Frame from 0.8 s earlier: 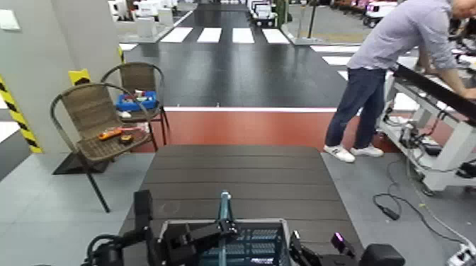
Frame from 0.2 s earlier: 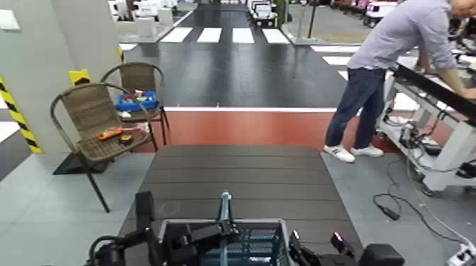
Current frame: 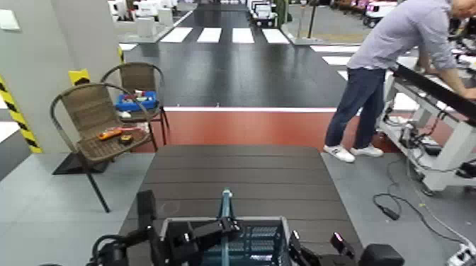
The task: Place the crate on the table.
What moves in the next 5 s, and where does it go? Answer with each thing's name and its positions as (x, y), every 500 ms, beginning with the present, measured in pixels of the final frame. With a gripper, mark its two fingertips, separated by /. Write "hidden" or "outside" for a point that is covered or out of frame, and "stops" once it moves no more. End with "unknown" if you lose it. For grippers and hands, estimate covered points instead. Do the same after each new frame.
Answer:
blue plastic crate with handle: (225, 249) (227, 238) (234, 226) (238, 220) (242, 217) (244, 220) (246, 223) stops
left gripper: (237, 223)/(239, 230) (240, 206)/(242, 213) (251, 190)/(252, 198) (254, 180)/(255, 187) (256, 175)/(257, 181) (258, 176)/(257, 184) (257, 177)/(253, 192) (244, 177)/(238, 195) (223, 182)/(217, 194) (202, 196)/(199, 205) (184, 215)/(185, 226)

